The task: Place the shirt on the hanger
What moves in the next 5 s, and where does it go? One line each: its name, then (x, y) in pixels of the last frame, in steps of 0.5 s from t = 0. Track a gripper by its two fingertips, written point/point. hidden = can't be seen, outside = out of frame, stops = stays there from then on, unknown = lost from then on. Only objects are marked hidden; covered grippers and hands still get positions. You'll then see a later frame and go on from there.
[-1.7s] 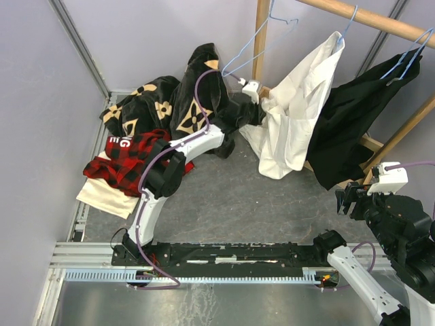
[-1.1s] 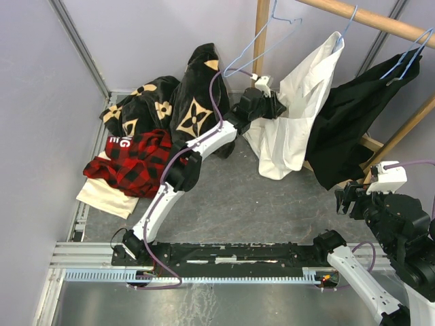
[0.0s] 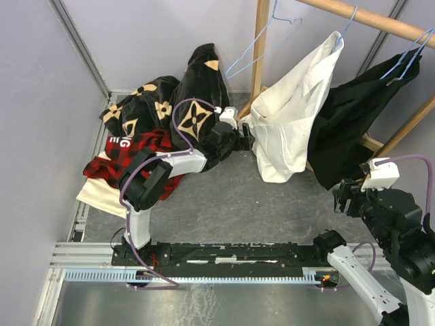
robot's left gripper: (236, 137)/(254, 138) (240, 134)/(256, 134) (246, 136)/(261, 137) (251, 140)/(253, 140) (256, 135)/(256, 135) (278, 109)/(278, 109) (275, 132)/(279, 132) (246, 125)/(260, 127) (235, 128)/(251, 128) (236, 130)/(251, 130) (209, 131)/(225, 127)

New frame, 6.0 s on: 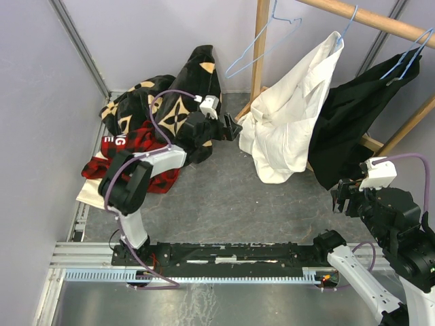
white shirt: (290, 115) (290, 115) (290, 115) (290, 114) (292, 111) (293, 109) (292, 111) (293, 111) (293, 111) (293, 110) (298, 103)
robot's left gripper: (224, 124)/(241, 127) (233, 129)/(247, 130) (237, 132)/(251, 130) (246, 131)/(249, 130) (256, 117)/(256, 117) (283, 106)/(283, 106) (271, 123)/(283, 122) (252, 113)/(265, 113) (245, 143)/(257, 142) (258, 141)/(261, 140) (282, 107)/(282, 107)

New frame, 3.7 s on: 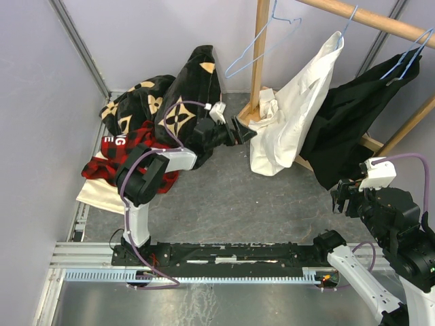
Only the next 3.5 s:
white shirt: (293, 111) (293, 111) (294, 108) (299, 101) (299, 101) (296, 104) stops
robot's left gripper: (243, 134)/(256, 133) (249, 146)/(260, 145) (267, 127)/(267, 127) (287, 110)/(287, 110) (279, 118)/(287, 116) (262, 119)/(272, 117) (235, 128)/(247, 126) (197, 137)/(216, 134)
robot's right gripper: (332, 190)/(355, 187) (331, 190)/(355, 188) (328, 191)/(351, 188) (326, 191)/(348, 187) (325, 191)/(347, 187) (325, 190)/(347, 187) (323, 185)/(350, 183) (314, 172)/(342, 174)

